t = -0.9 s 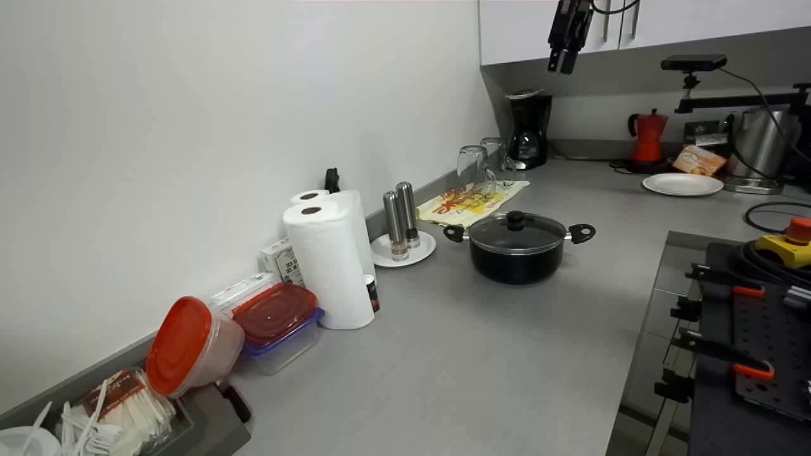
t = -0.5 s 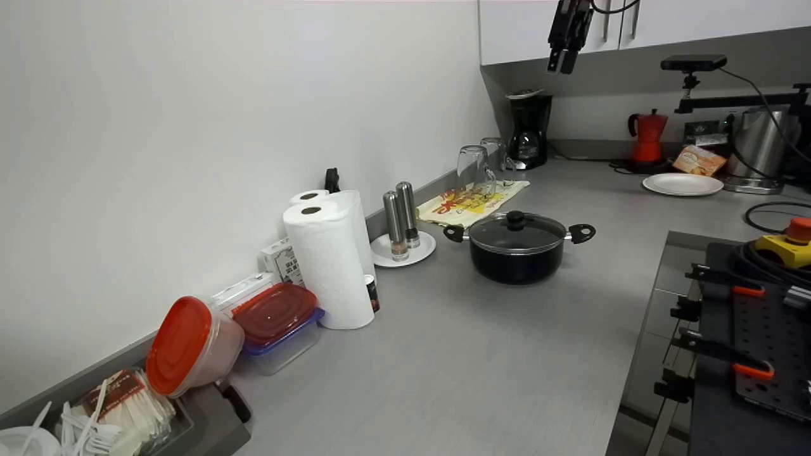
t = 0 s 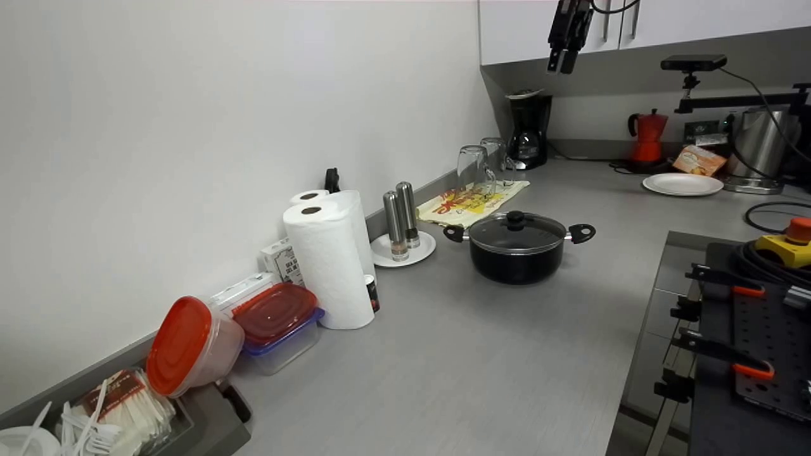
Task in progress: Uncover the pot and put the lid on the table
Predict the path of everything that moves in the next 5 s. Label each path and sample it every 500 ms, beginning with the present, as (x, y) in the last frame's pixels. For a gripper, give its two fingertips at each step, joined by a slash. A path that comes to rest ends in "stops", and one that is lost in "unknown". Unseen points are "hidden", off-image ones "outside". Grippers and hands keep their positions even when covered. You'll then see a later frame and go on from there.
gripper: (564, 73)/(551, 75) (564, 73)/(551, 75) (564, 73)/(551, 75) (565, 73)/(552, 75) (566, 72)/(553, 74) (551, 68)/(535, 70) (522, 108)/(502, 113) (520, 165)/(500, 172) (519, 195)/(500, 202) (523, 201)/(504, 208) (528, 211)/(508, 217)

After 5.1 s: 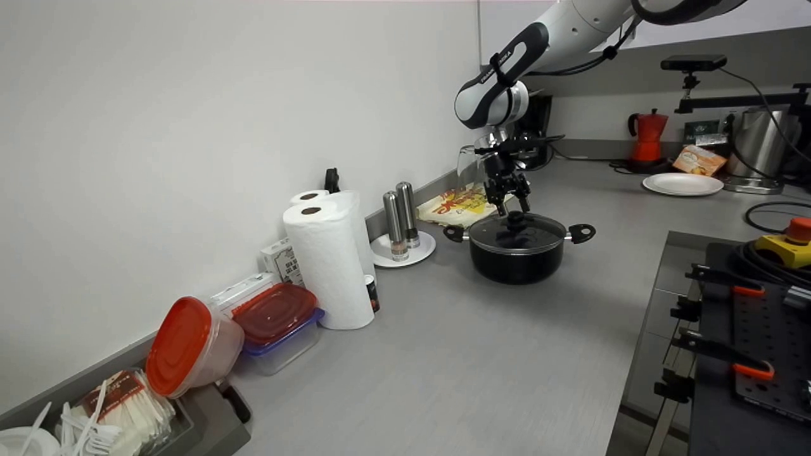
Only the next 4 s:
glass pot lid with black knob: (517, 232) (516, 232) (514, 232) (489, 212) (458, 189) (439, 217) (438, 270) (443, 309) (448, 348)
gripper: (528, 212)/(508, 219) (524, 218)/(513, 221) (522, 217)/(511, 221) (495, 194)/(485, 197) (466, 165)/(457, 169) (441, 190)/(435, 198) (442, 253)/(440, 264) (448, 305)/(447, 318) (450, 325)/(450, 340)

